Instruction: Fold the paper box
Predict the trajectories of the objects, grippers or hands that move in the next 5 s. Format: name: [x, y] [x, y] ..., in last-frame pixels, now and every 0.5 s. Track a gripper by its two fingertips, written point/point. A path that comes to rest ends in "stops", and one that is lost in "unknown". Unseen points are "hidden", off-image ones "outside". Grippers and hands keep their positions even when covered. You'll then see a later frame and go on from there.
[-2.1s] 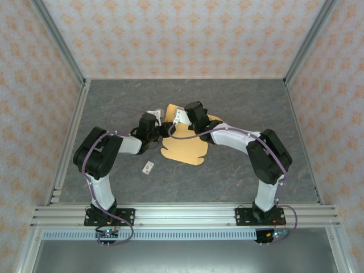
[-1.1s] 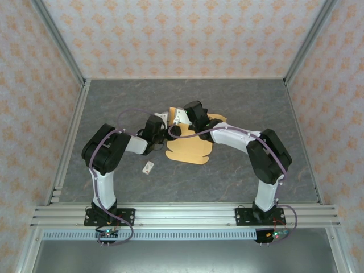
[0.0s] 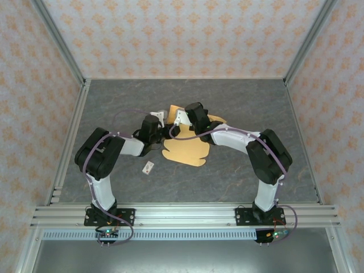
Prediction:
robot's left gripper: [173, 128]/[179, 127] [172, 128]/[177, 127] [177, 129]/[181, 128] [173, 128]/[179, 127] [157, 123]/[165, 122] [152, 116]/[160, 115] [153, 110]/[160, 109] [164, 119]/[171, 118] [166, 122]/[172, 121] [166, 119]/[172, 120] [170, 120]/[175, 122]

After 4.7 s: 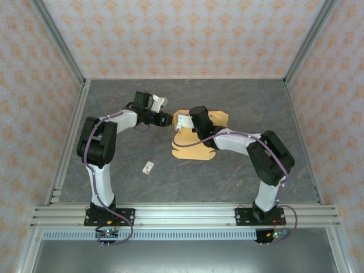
robot's left gripper: [168, 119]/[173, 121] [171, 120]/[176, 122] [170, 124]/[175, 126] [173, 122]/[177, 124] [175, 120]/[179, 122] [175, 127]/[179, 129] [174, 126]/[179, 128] [172, 126]/[177, 128] [172, 126]/[177, 128] [171, 123]/[178, 127] [174, 122]/[181, 125]

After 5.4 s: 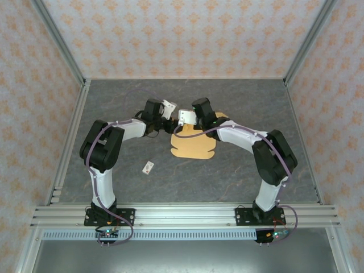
yellow paper box: [196, 134] [193, 136] [191, 138] [191, 139] stops
robot's left gripper: [176, 121]/[183, 125] [175, 119]/[182, 122] [172, 120]/[179, 123] [173, 121]/[178, 124] [173, 122]/[177, 124] [172, 121]/[175, 122] [172, 121]/[174, 122] [170, 121]/[172, 121] [170, 121]/[171, 121] [170, 121]/[172, 121] [166, 122]/[173, 122]
robot's right gripper: [196, 113]/[196, 113] [191, 116]/[191, 116] stops

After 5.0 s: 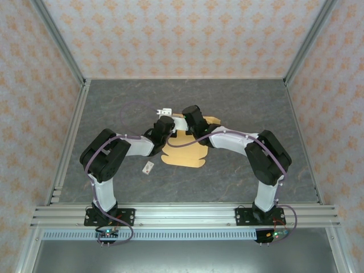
robot's left gripper: [166, 122]/[173, 122] [168, 124]/[173, 125] [170, 124]/[172, 124] [165, 126]/[172, 126] [162, 128]/[171, 128] [163, 126]/[172, 127] [165, 124]/[172, 124] [167, 121]/[170, 121] [167, 122]/[168, 121] [166, 121]/[169, 120] [165, 124]/[172, 123]

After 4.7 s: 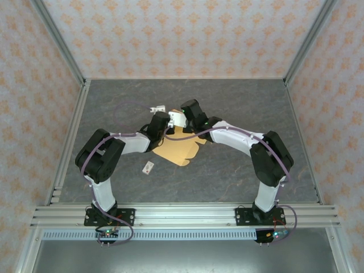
robot's left gripper: [165, 122]/[170, 121] [166, 124]/[172, 124] [166, 125]/[174, 125] [168, 123]/[174, 124] [171, 122]/[175, 123] [171, 122]/[173, 122] [171, 121]/[172, 121] [172, 121]/[173, 121] [168, 121]/[168, 121] [163, 121]/[164, 121] [164, 123]/[164, 123]
robot's right gripper: [186, 117]/[186, 117] [187, 117]/[187, 117] [188, 117]/[188, 117] [188, 117]/[188, 117] [188, 117]/[188, 117] [187, 117]/[187, 117] [186, 117]/[186, 117] [186, 116]/[186, 116] [189, 119]/[192, 108] [192, 111]/[203, 99] [188, 108]/[202, 108]

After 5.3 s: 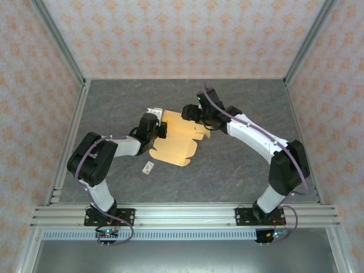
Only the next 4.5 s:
robot's right gripper: [185, 113]/[198, 116] [187, 114]/[198, 118] [186, 115]/[195, 119] [186, 117]/[198, 120] [194, 117]/[207, 116] [197, 119]/[211, 118] [191, 122]/[202, 123] [184, 121]/[191, 123] [194, 126]/[207, 129] [191, 132]/[200, 135]

